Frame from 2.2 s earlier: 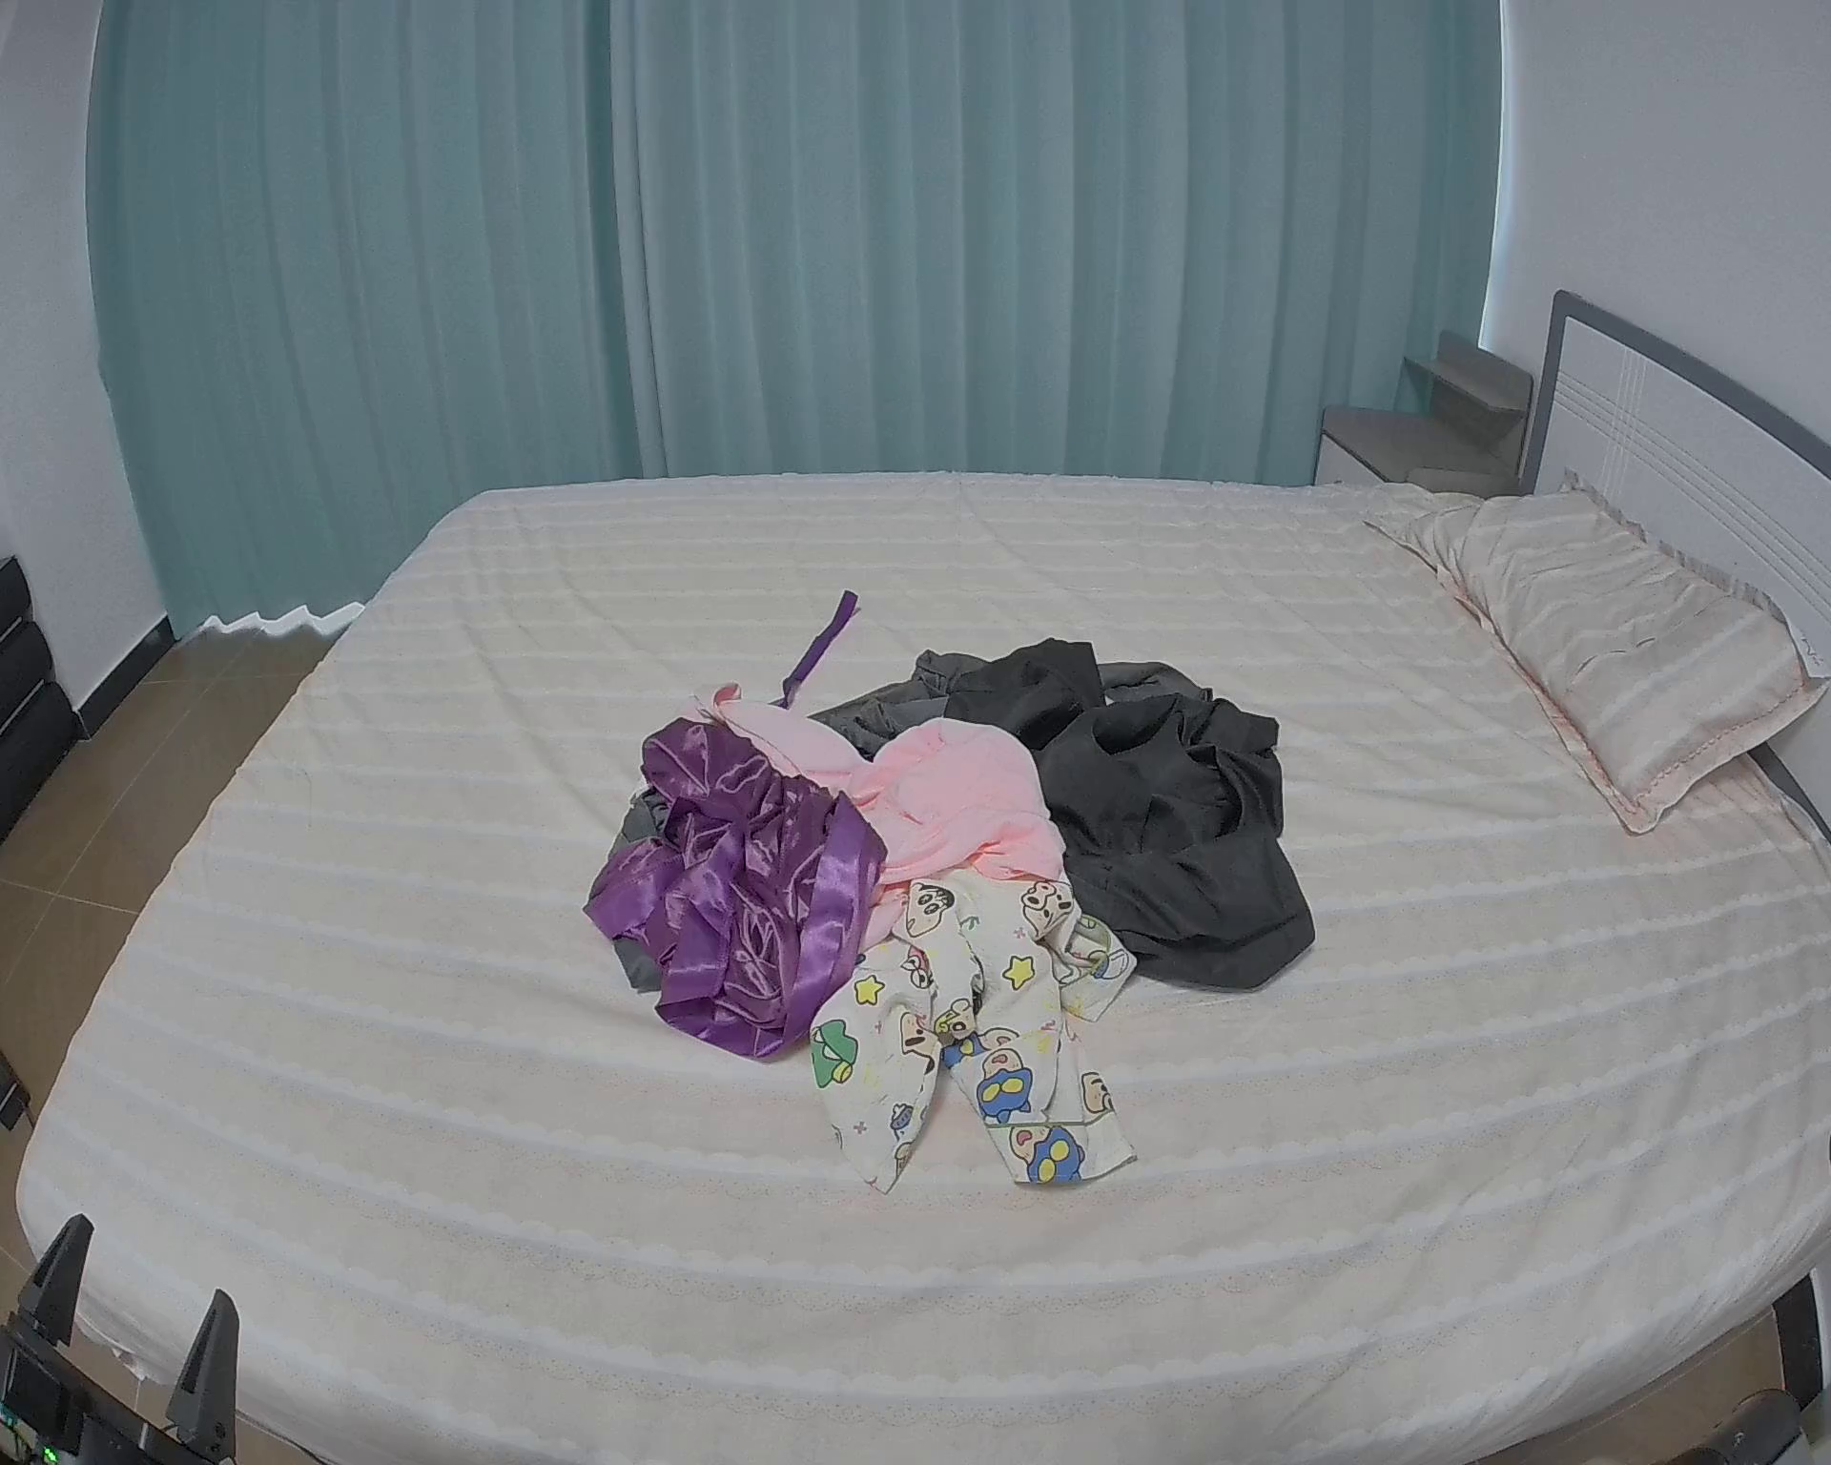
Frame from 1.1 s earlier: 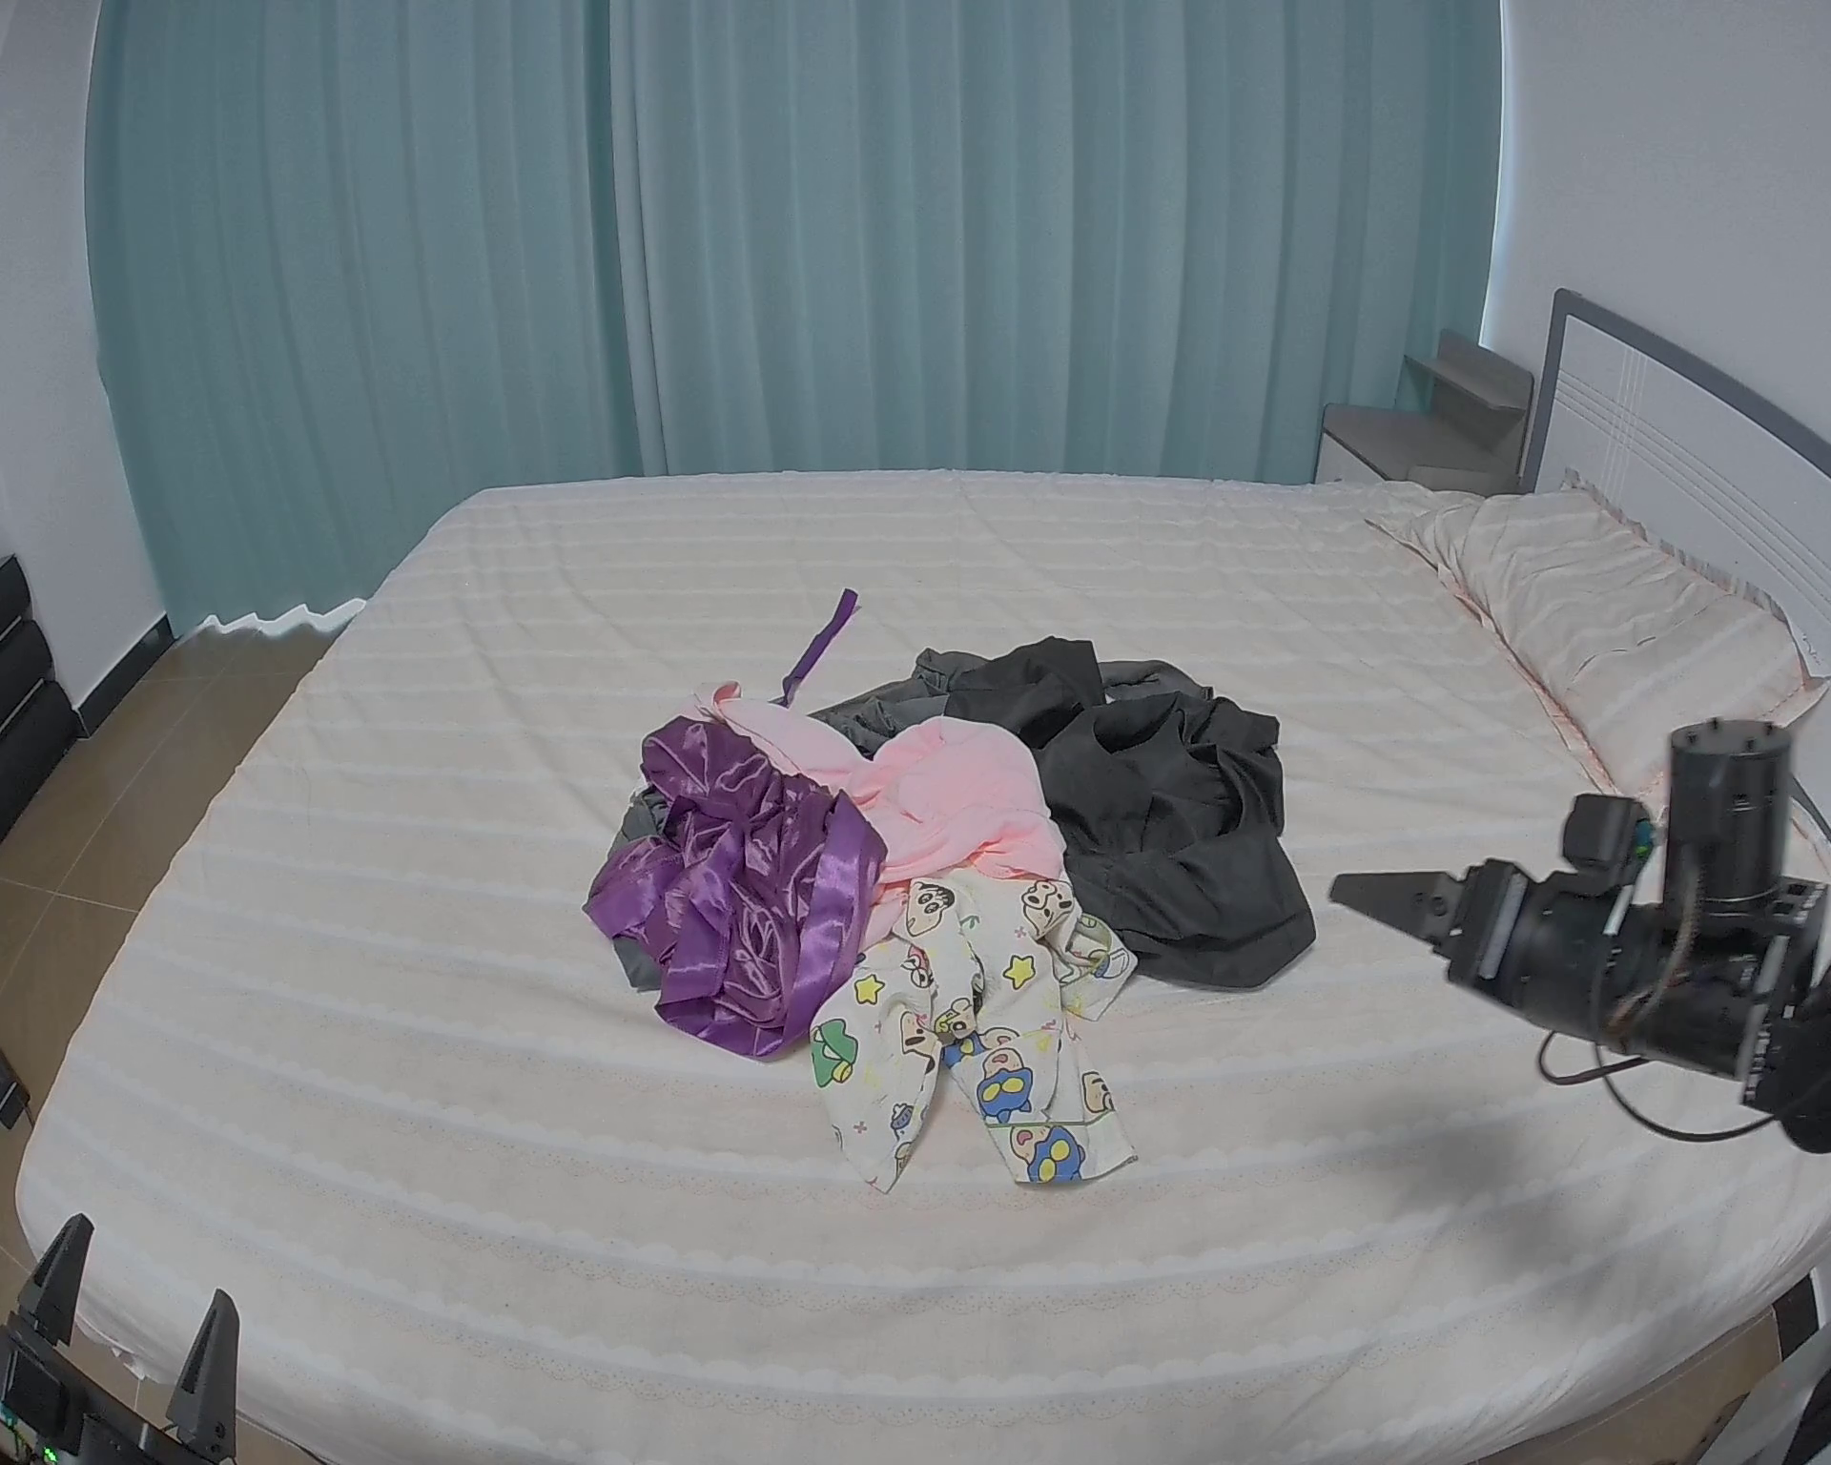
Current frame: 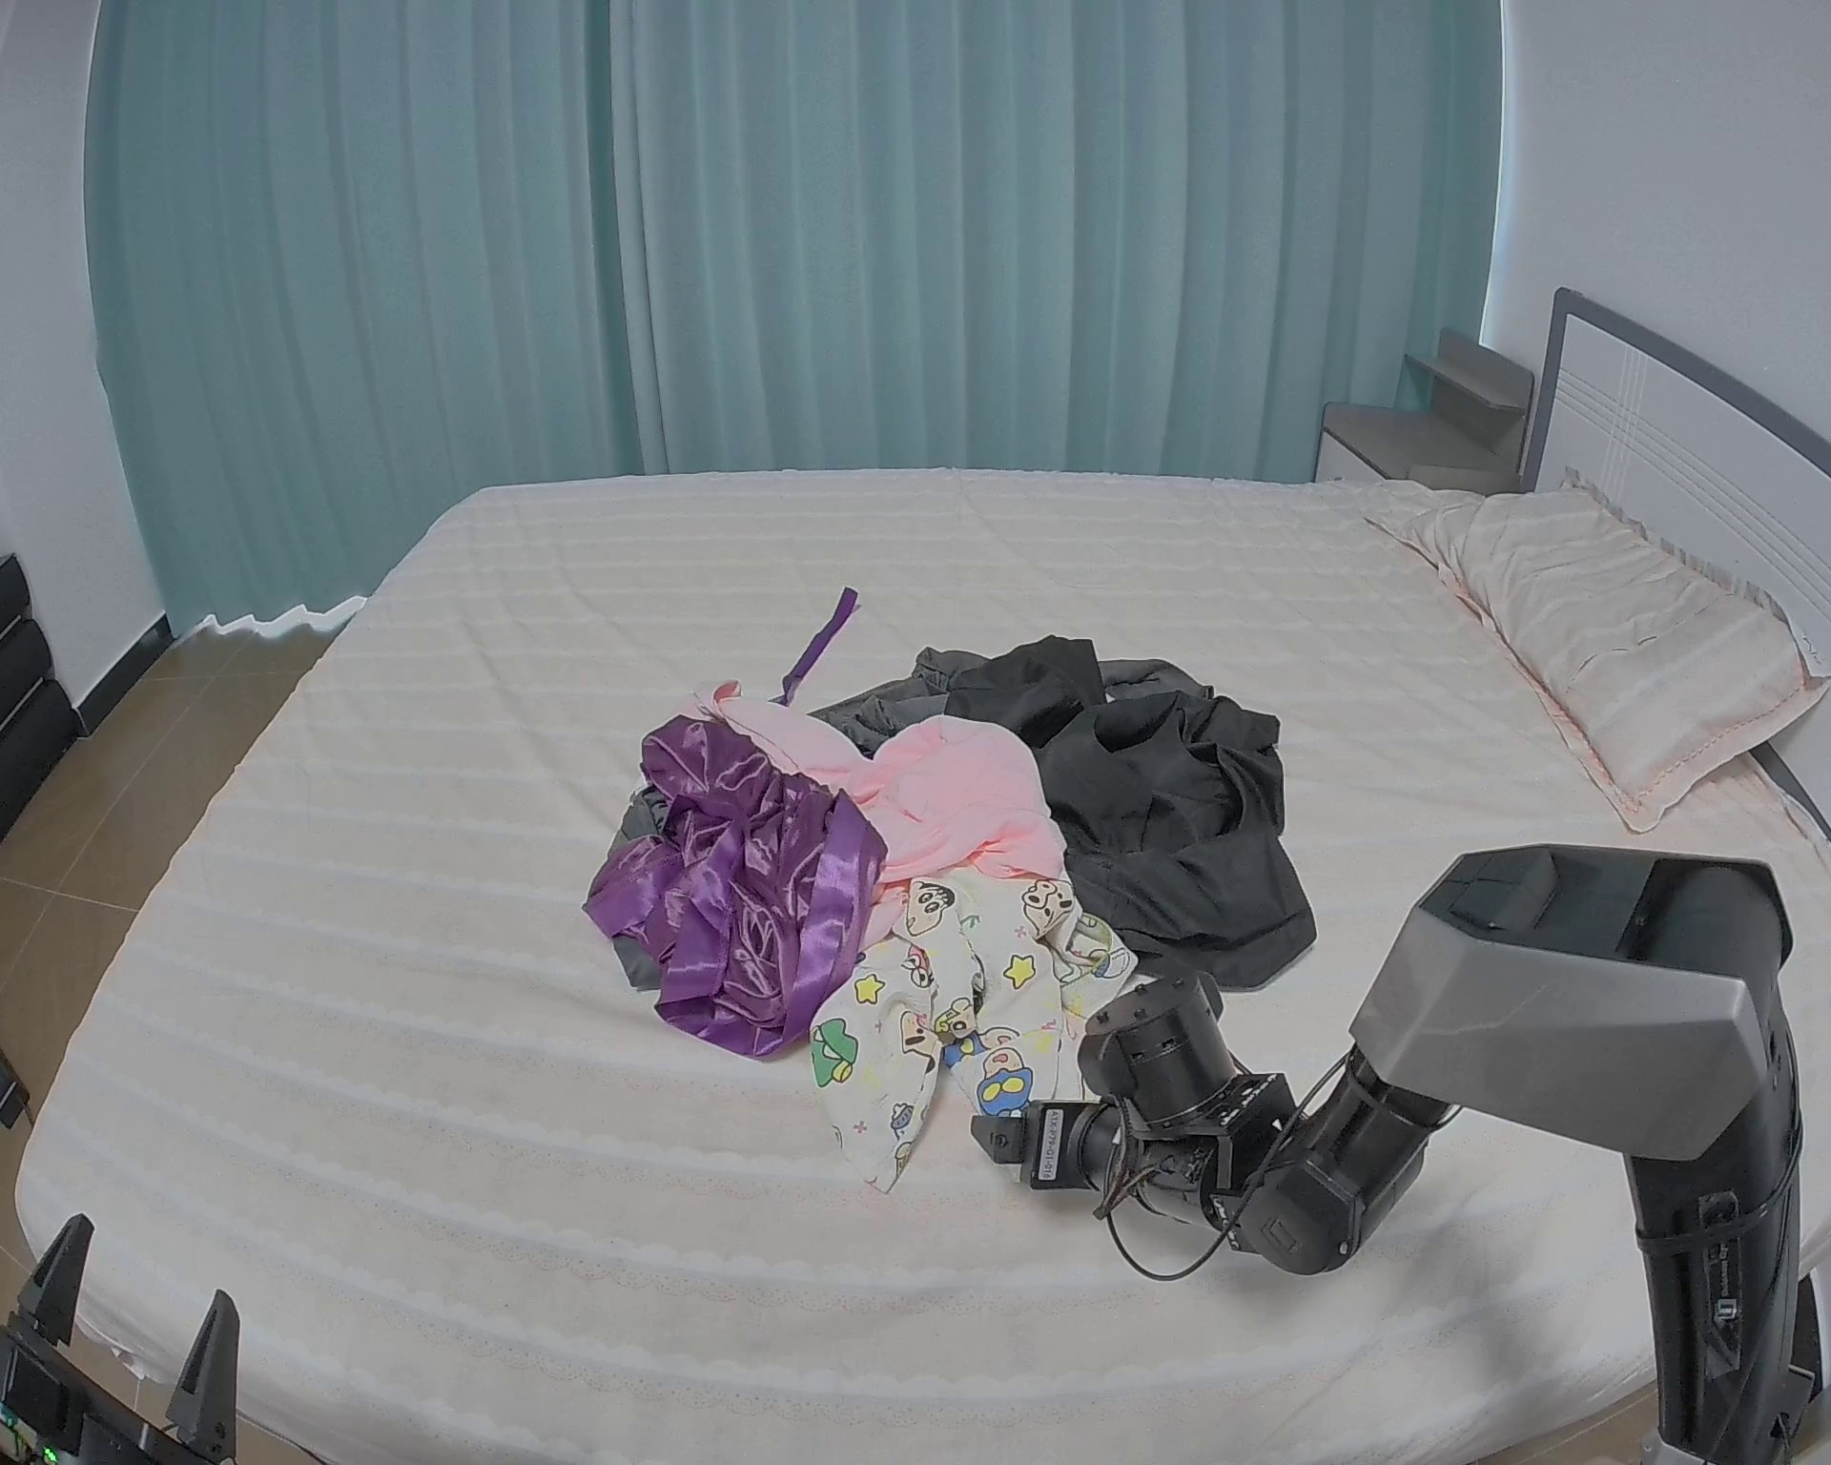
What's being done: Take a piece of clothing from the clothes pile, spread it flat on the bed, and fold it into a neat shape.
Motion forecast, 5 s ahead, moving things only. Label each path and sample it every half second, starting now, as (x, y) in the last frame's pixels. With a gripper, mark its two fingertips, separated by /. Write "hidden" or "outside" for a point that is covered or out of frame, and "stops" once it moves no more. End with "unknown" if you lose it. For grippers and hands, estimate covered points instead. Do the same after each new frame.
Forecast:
white cartoon-print pajama shirt: (970, 1001) (973, 1001) (990, 1016) (1007, 1030) (1075, 1059) (1085, 1036) (1091, 1017) (1098, 1001) (1111, 986) (1125, 970) (1145, 958)
robot's left gripper: (88, 1220)/(221, 1293) (88, 1221)/(221, 1293) (88, 1221)/(221, 1293) (88, 1220)/(221, 1293) (8, 1128)/(115, 1218) (250, 1111)/(374, 1276) (478, 1055)/(613, 1205) (679, 1022)/(847, 1095) (781, 1072)/(948, 1116) (832, 1005)/(998, 1017) (797, 1034)/(946, 1034)
robot's right gripper: (986, 1118)/(1116, 1122) (1047, 1119)/(1073, 1117) (1100, 1091)/(1108, 1091) (1183, 1040)/(1190, 1038) (1292, 893)/(1297, 889) (1288, 859)/(1293, 855) (1284, 809)/(1290, 806) (1300, 755)/(1305, 754) (1266, 711)/(1272, 711) (1262, 671)/(1267, 672) (1315, 629)/(1320, 630)

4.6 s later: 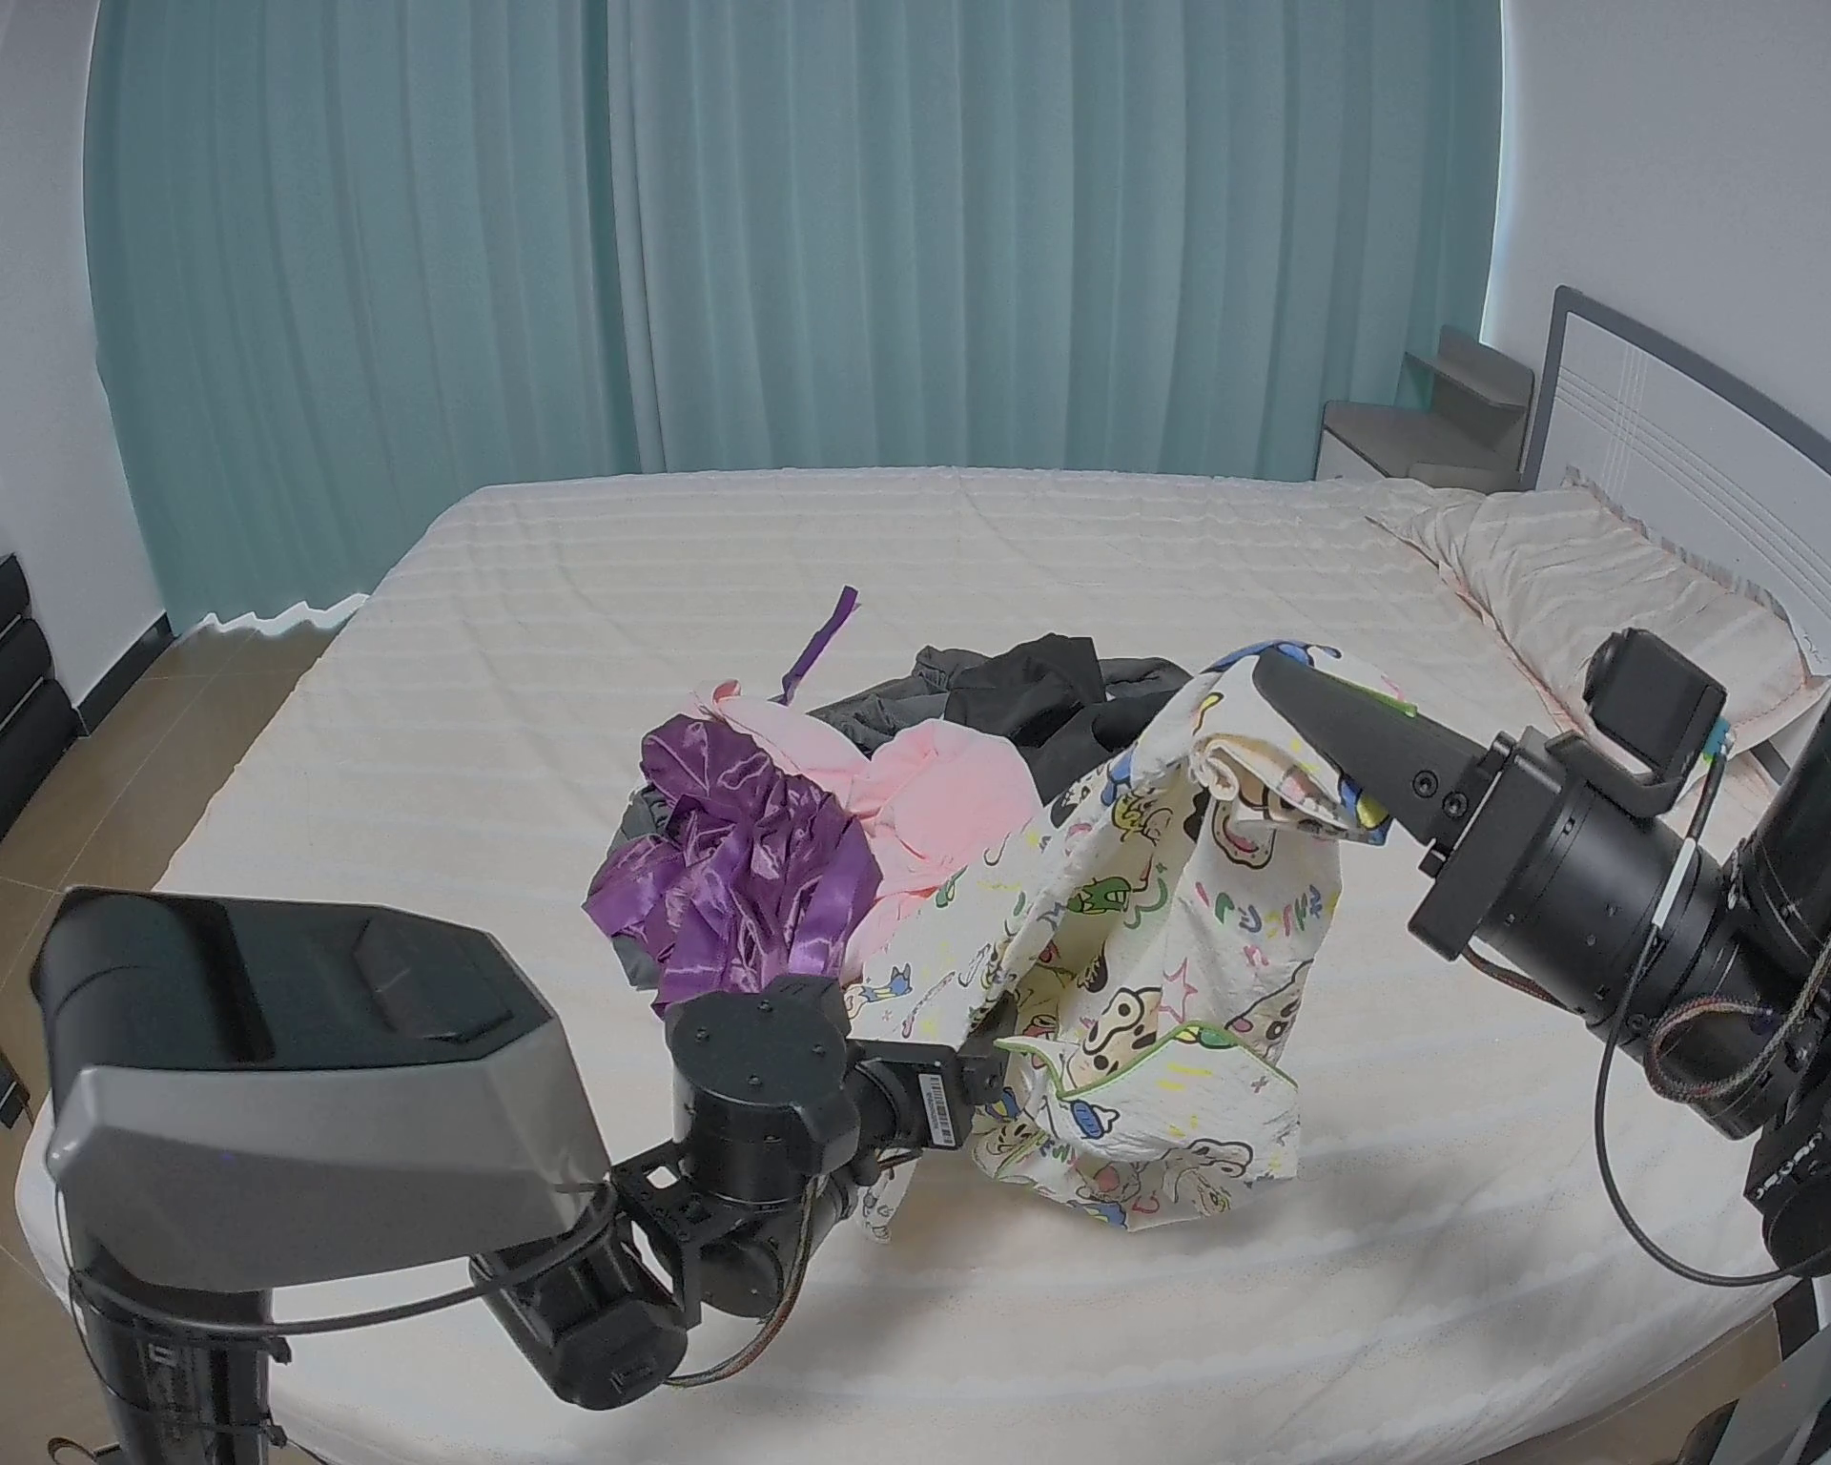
white cartoon-print pajama shirt: (1127, 967) (1150, 956) (1159, 953) (1134, 971) (1090, 891) (1012, 835) (950, 999) (953, 1053) (956, 1056) (963, 1034) (970, 1013)
robot's left gripper: (834, 993)/(996, 998) (779, 1040)/(927, 1038) (775, 1092)/(863, 1088) (738, 1021)/(745, 1020) (586, 796)/(593, 793) (418, 549)/(424, 544) (493, 737)/(499, 733) (558, 805)/(564, 802) (564, 812)/(570, 809) (570, 821)/(576, 818) (584, 843)/(590, 840)
robot's right gripper: (1270, 665)/(1276, 665) (1320, 625)/(1325, 627) (1346, 632)/(1351, 634) (1393, 681)/(1397, 684) (1416, 545)/(1420, 550) (1492, 409)/(1494, 416) (1326, 679)/(1328, 685) (1241, 770)/(1244, 775) (1236, 778)/(1240, 782) (1246, 765)/(1249, 770) (1258, 748)/(1261, 754)

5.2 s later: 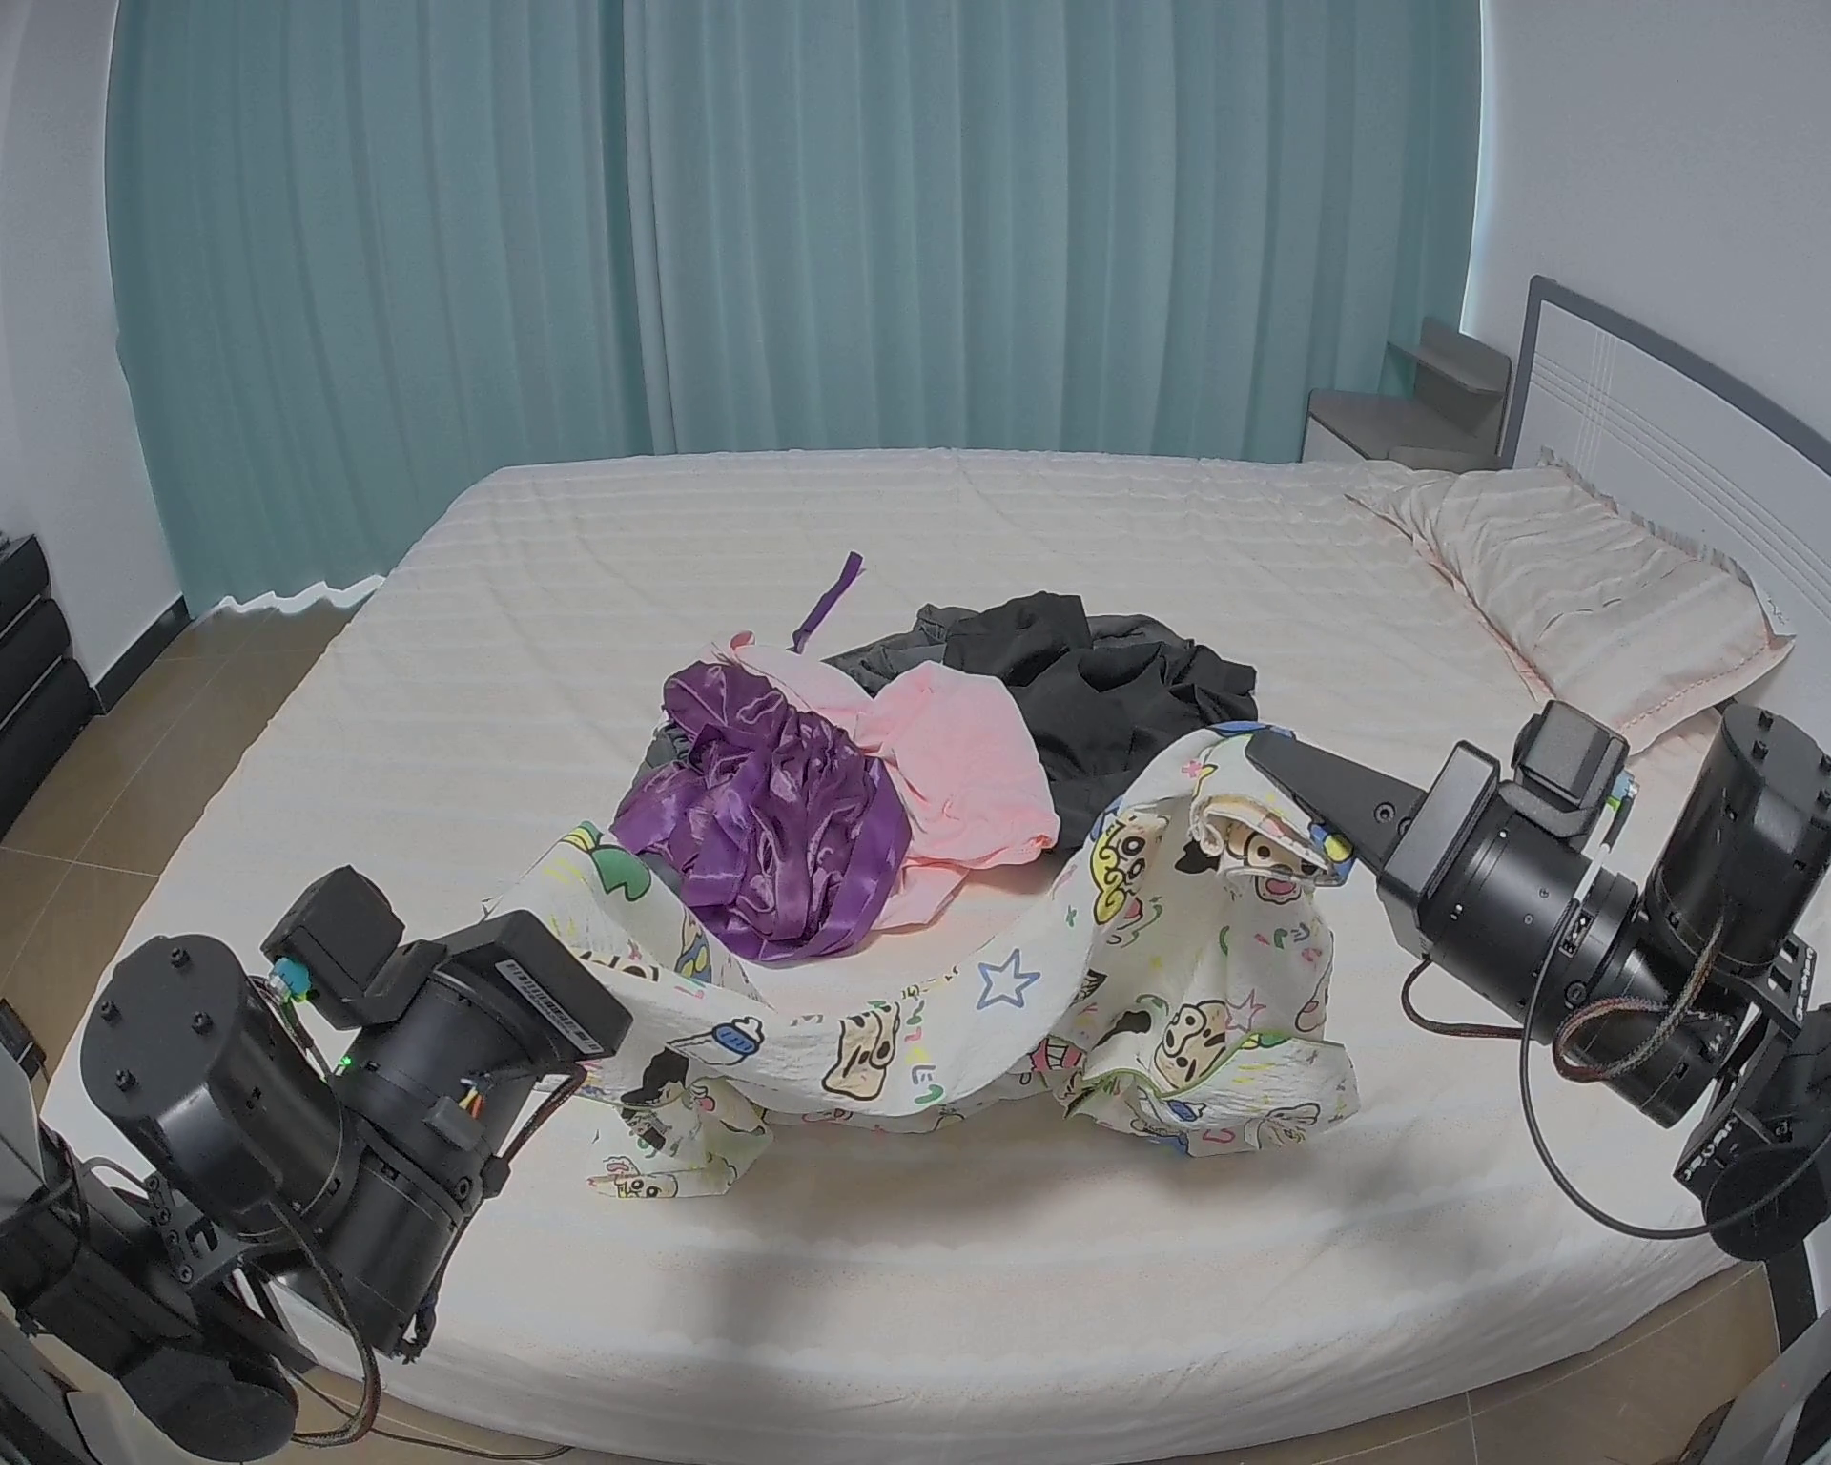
white cartoon-print pajama shirt: (973, 1004) (973, 994) (973, 983) (980, 975) (988, 971) (988, 972) (984, 973) (978, 973) (973, 973) (969, 934) (971, 921)
robot's left gripper: (582, 844)/(589, 842) (583, 841)/(589, 838) (574, 832)/(580, 830) (556, 819)/(562, 816) (547, 814)/(553, 811) (539, 803)/(545, 800) (532, 797)/(538, 794) (526, 791)/(532, 789) (516, 780)/(522, 776) (487, 752)/(493, 748) (389, 673)/(395, 670)
robot's right gripper: (1260, 745)/(1263, 750) (1264, 742)/(1267, 748) (1262, 745)/(1266, 750) (1263, 744)/(1267, 750) (1269, 736)/(1272, 742) (1278, 726)/(1280, 732) (1277, 730)/(1280, 735) (1292, 711)/(1294, 716) (1328, 669)/(1330, 675) (1364, 638)/(1365, 645) (1495, 546)/(1492, 553)

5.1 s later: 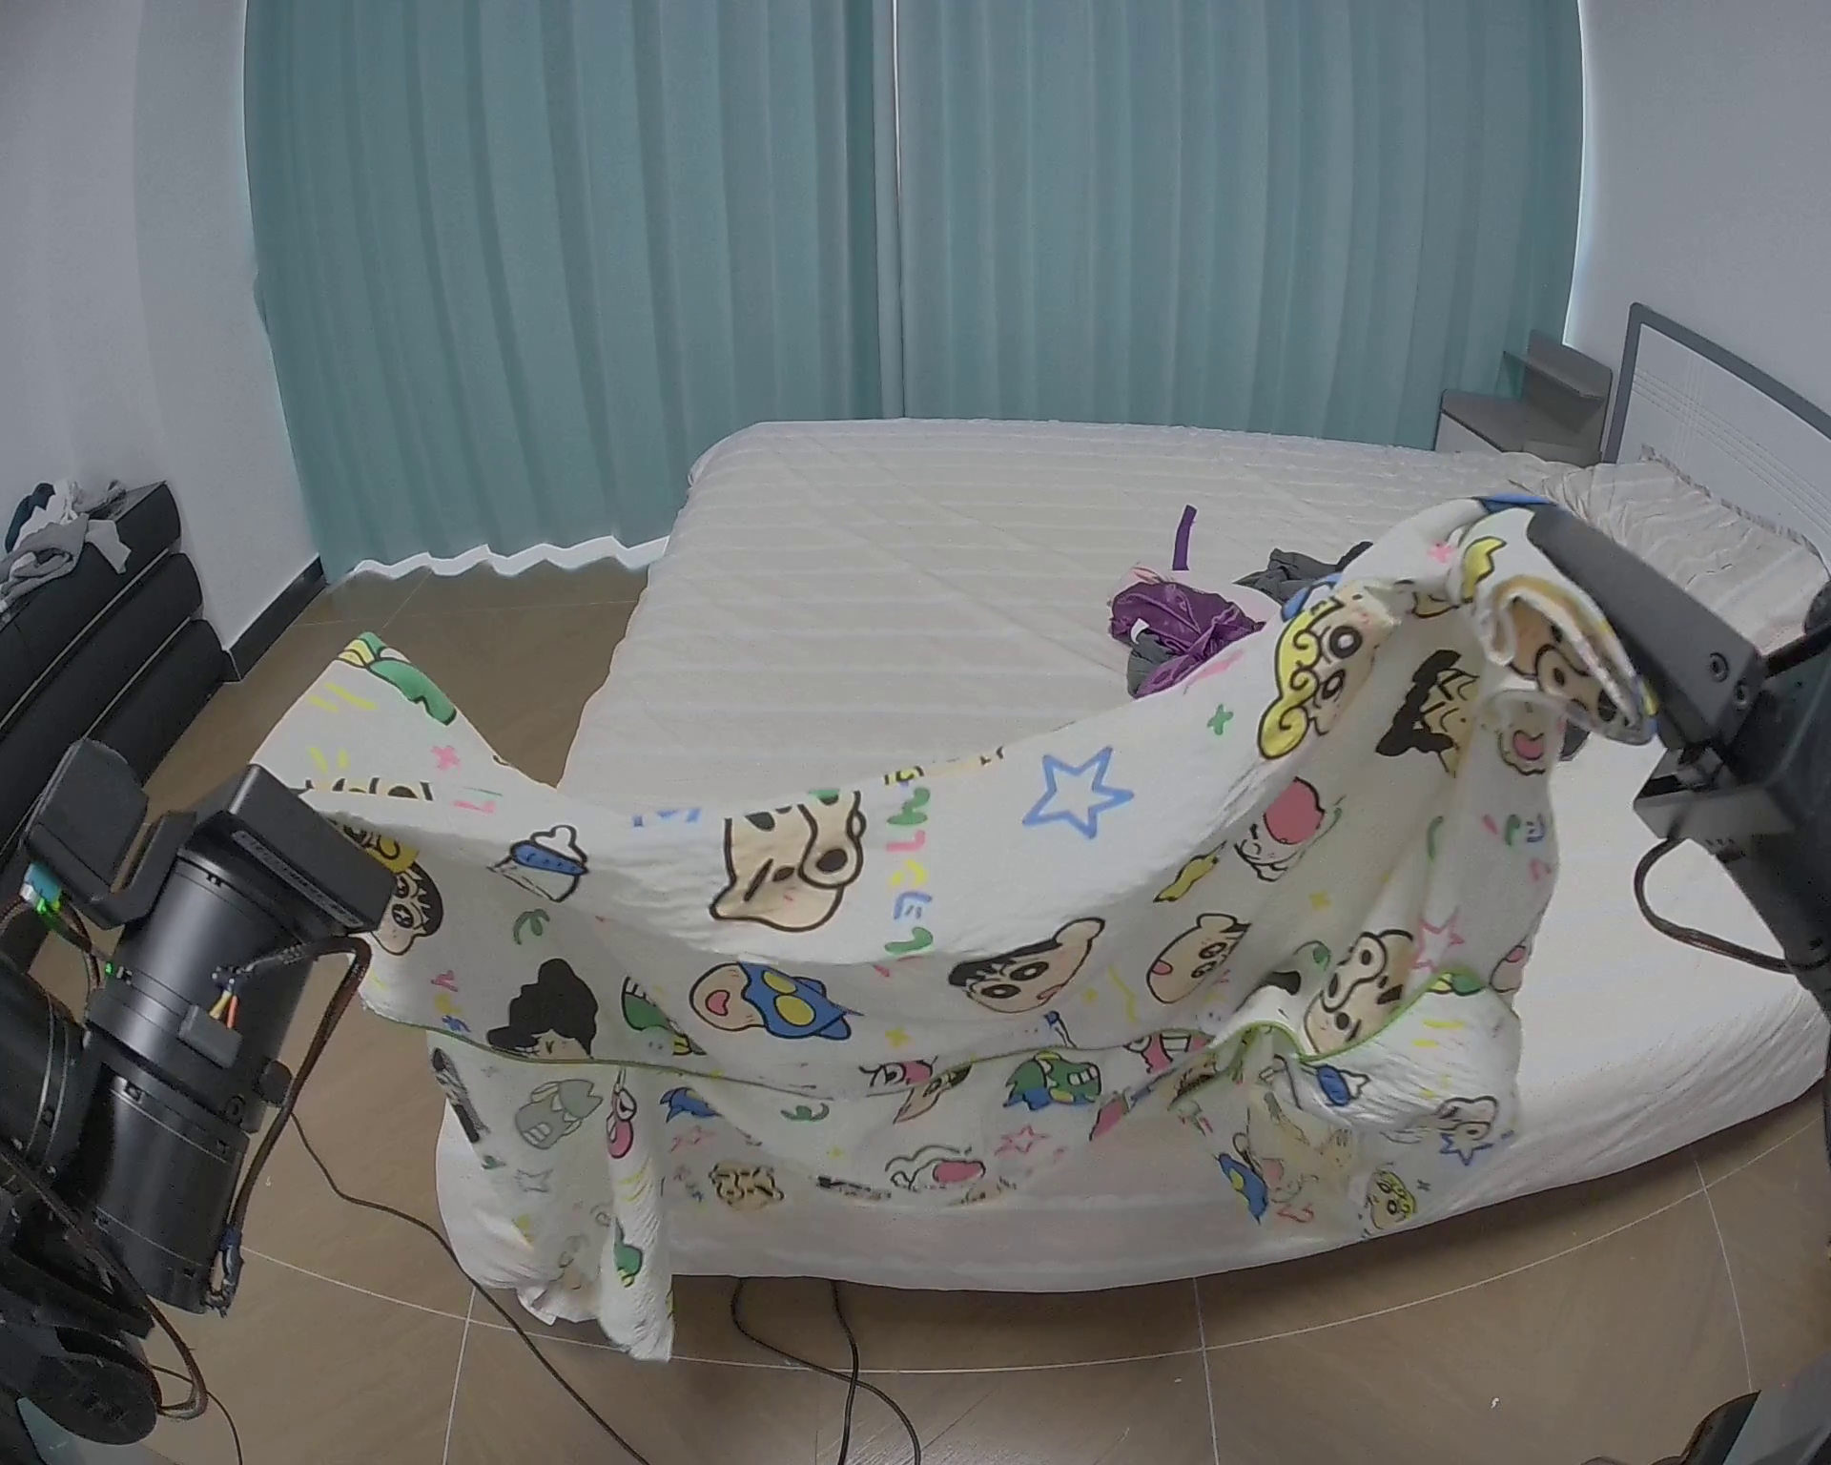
white cartoon-print pajama shirt: (973, 927) (1036, 896) (927, 938) (958, 959) (950, 996) (956, 1056) (958, 1089) (958, 1114) (958, 1136) stops
robot's left gripper: (367, 657)/(372, 653) (292, 598)/(297, 594) (375, 708)/(380, 704) (486, 758)/(492, 755) (529, 719)/(534, 715) (594, 753)/(599, 750) (606, 798)/(611, 796) (627, 811)/(631, 809) (593, 860)/(677, 821) (519, 857)/(616, 807) (494, 855)/(588, 802)
robot's right gripper: (1547, 518)/(1543, 525) (1690, 389)/(1683, 397) (1353, 492)/(1355, 499) (1303, 550)/(1306, 556) (1290, 546)/(1293, 552) (1254, 631)/(1258, 635) (1229, 683)/(1233, 688) (1206, 719)/(1210, 723) (1159, 759)/(1192, 788) (1166, 711)/(1231, 797) (1203, 780)/(1271, 862)

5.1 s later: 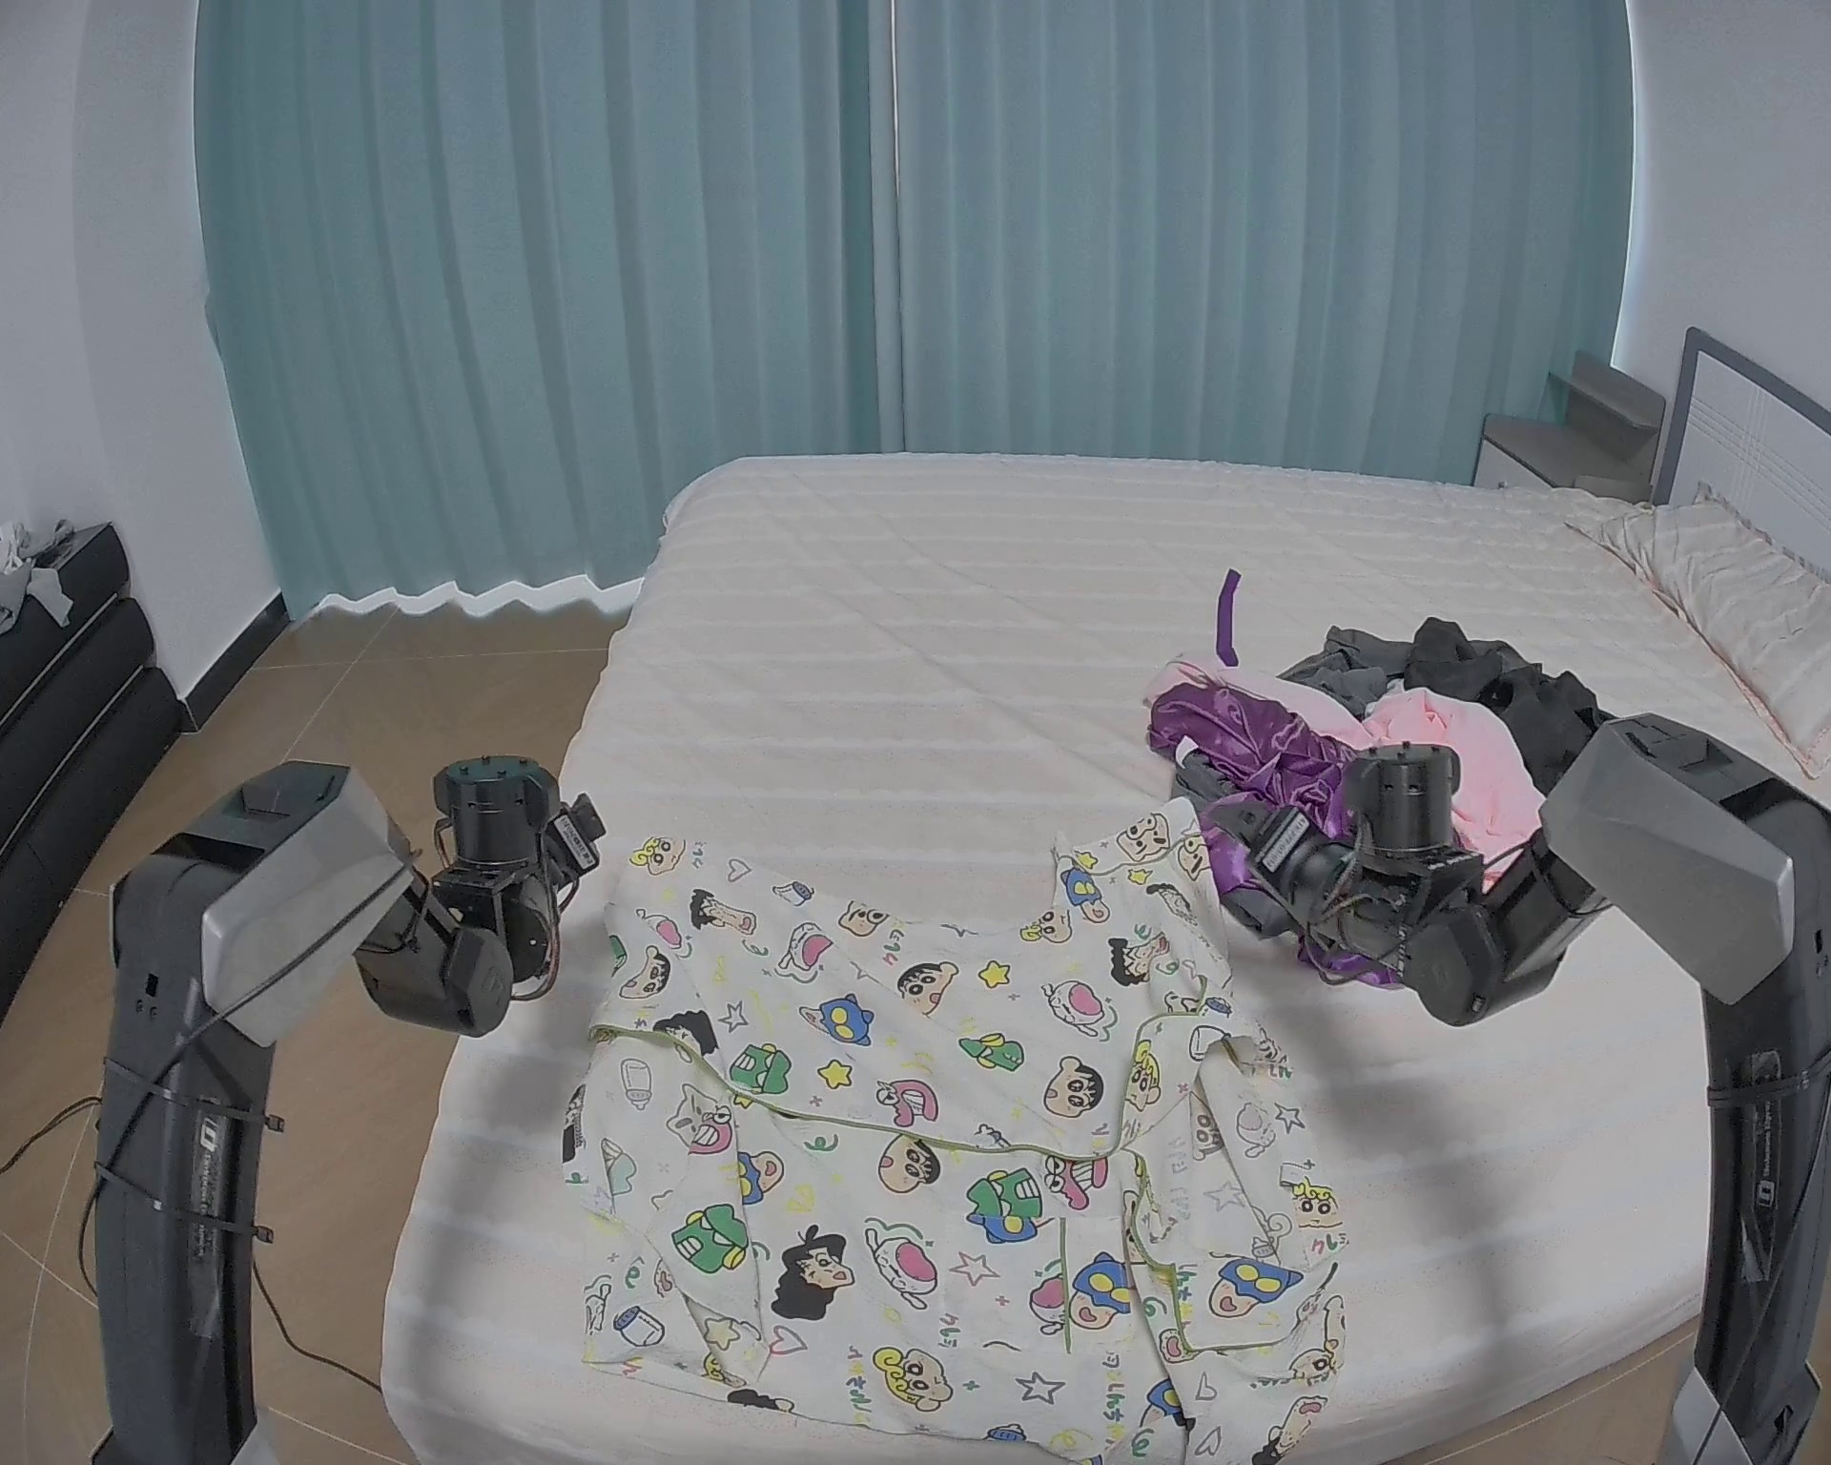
white cartoon-print pajama shirt: (958, 1150) (958, 1150) (958, 1150) (958, 1150) (977, 1150) (987, 1150) (990, 1150) (990, 1150) (999, 1148) (1015, 1145) (1030, 1142)
robot's left gripper: (485, 863)/(579, 806) (483, 983)/(579, 907) (542, 1081)/(638, 994) (546, 1087)/(643, 1001) (544, 1089)/(642, 1004) (541, 1094)/(640, 1010) (543, 1104)/(644, 1022) (554, 1112)/(656, 1032) (554, 1117)/(657, 1038) (550, 1126)/(655, 1050) (575, 1177)/(689, 1114)
robot's right gripper: (1221, 816)/(1293, 894) (1270, 1011)/(1350, 1053) (1250, 1138)/(1331, 1145) (1255, 1150)/(1301, 1155) (1350, 1091)/(1353, 1092) (1439, 1070)/(1443, 1071) (1457, 1075)/(1468, 1077) (1353, 1118)/(1433, 1121) (1397, 1117)/(1402, 1117) (1460, 1056)/(1464, 1057) (1443, 1028)/(1507, 1045)

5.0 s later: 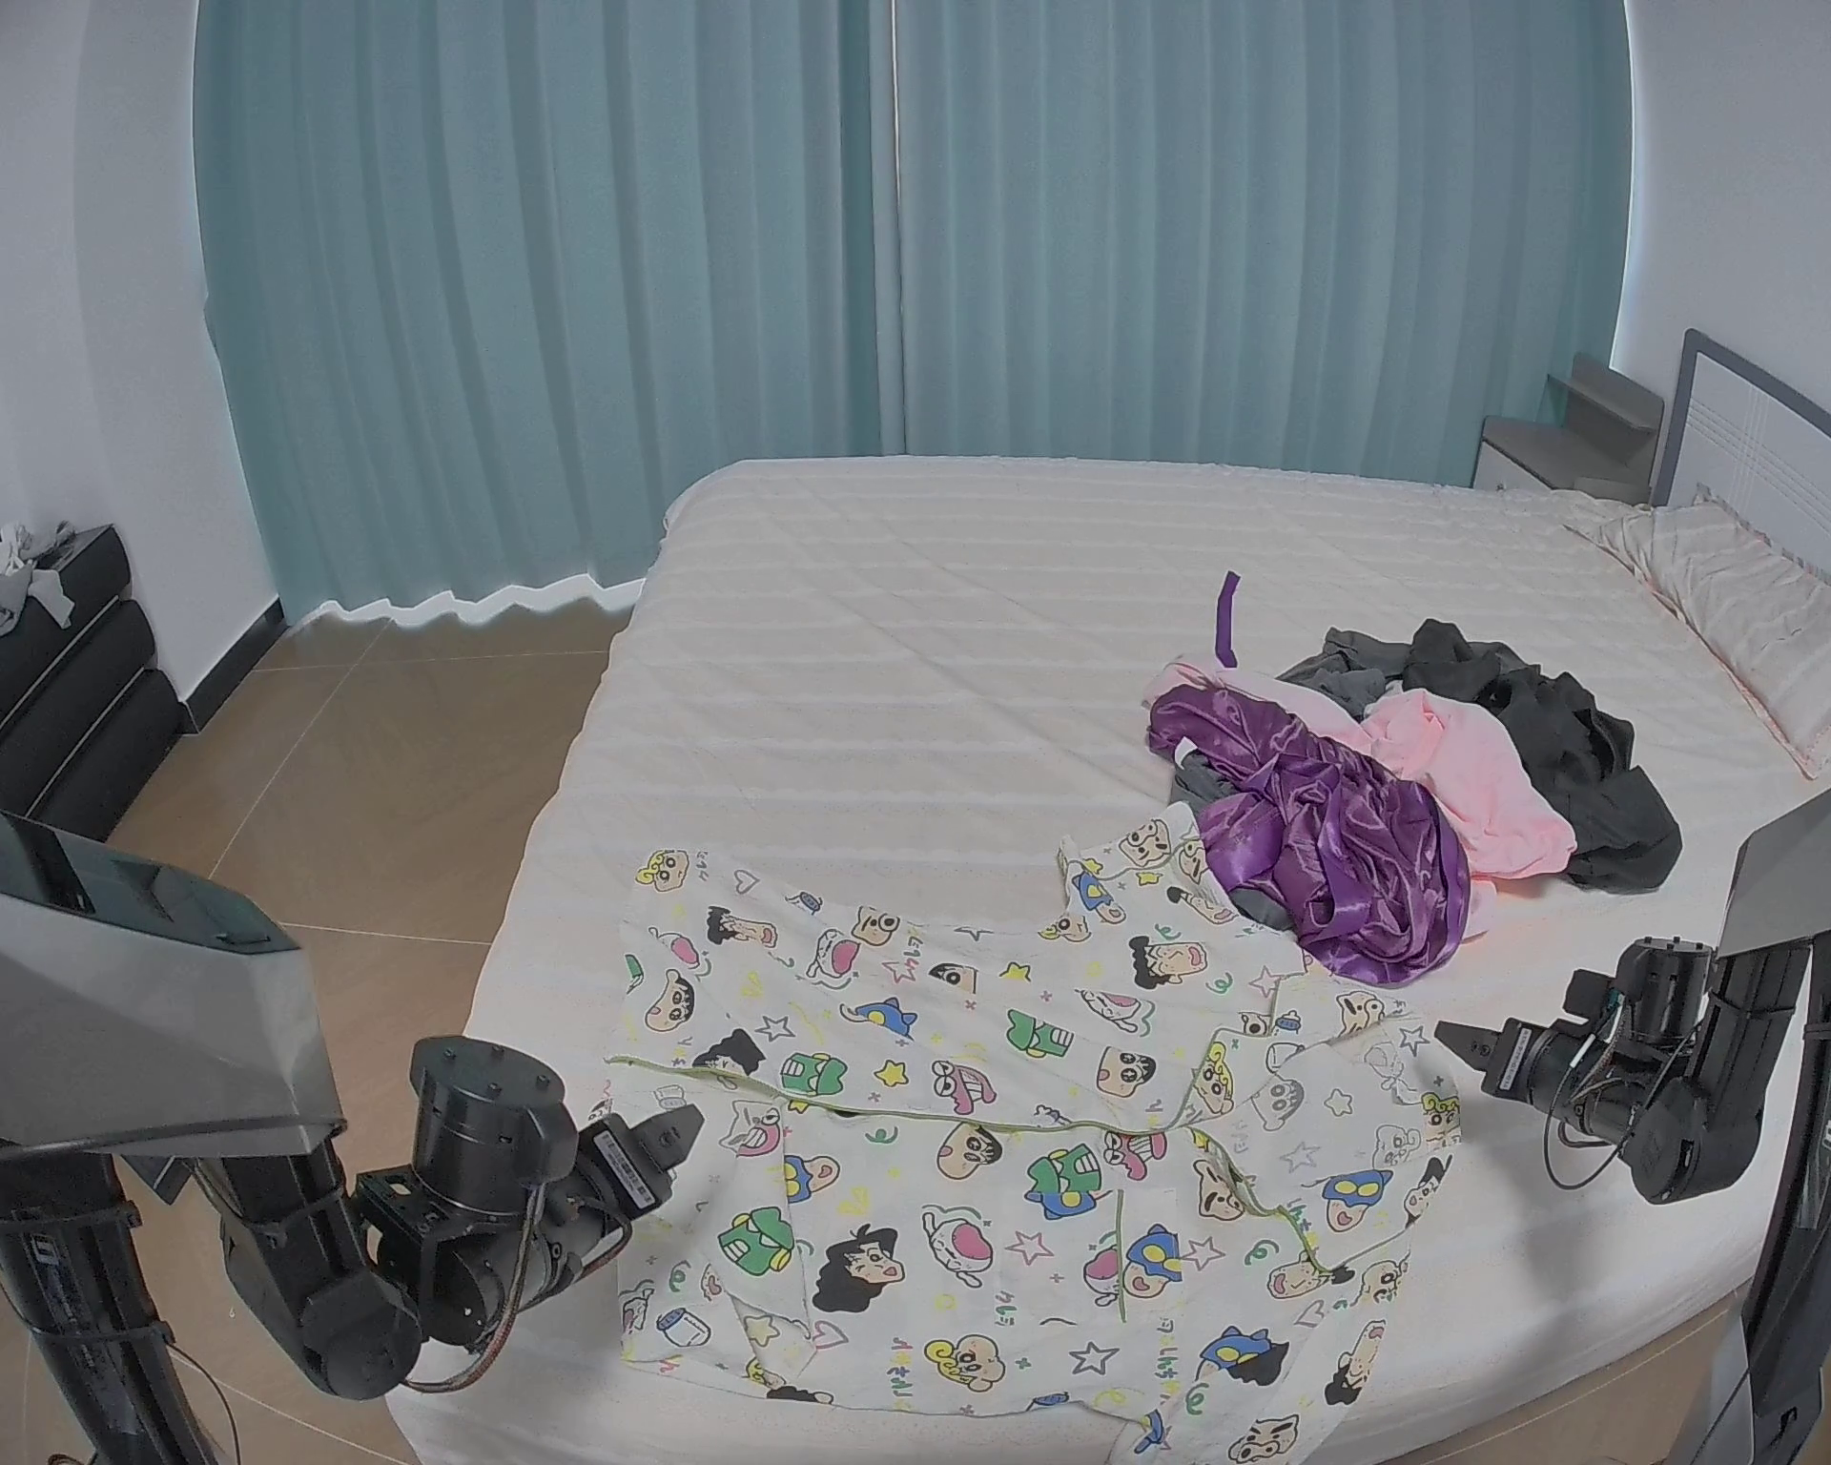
white cartoon-print pajama shirt: (1030, 1142) (1030, 1142) (1030, 1142) (1028, 1142) (1020, 1142) (1010, 1142) (999, 1142) stops
robot's left gripper: (575, 1177)/(689, 1114) (587, 1251)/(722, 1227) (611, 1258)/(753, 1256) (629, 1264)/(635, 1264) (547, 1283)/(553, 1283) (485, 1278)/(490, 1278) (449, 1285)/(492, 1280) (368, 1191)/(473, 1147) (521, 1152)/(634, 1112) (619, 1219)/(743, 1196) (633, 1321)/(770, 1325)
robot's right gripper: (1443, 1028)/(1507, 1045) (1428, 1015)/(1508, 1031) (1419, 1023)/(1501, 1037) (1419, 1023)/(1500, 1037) (1414, 1030)/(1495, 1043) (1413, 1034)/(1495, 1047) (1412, 1038)/(1493, 1050) stops

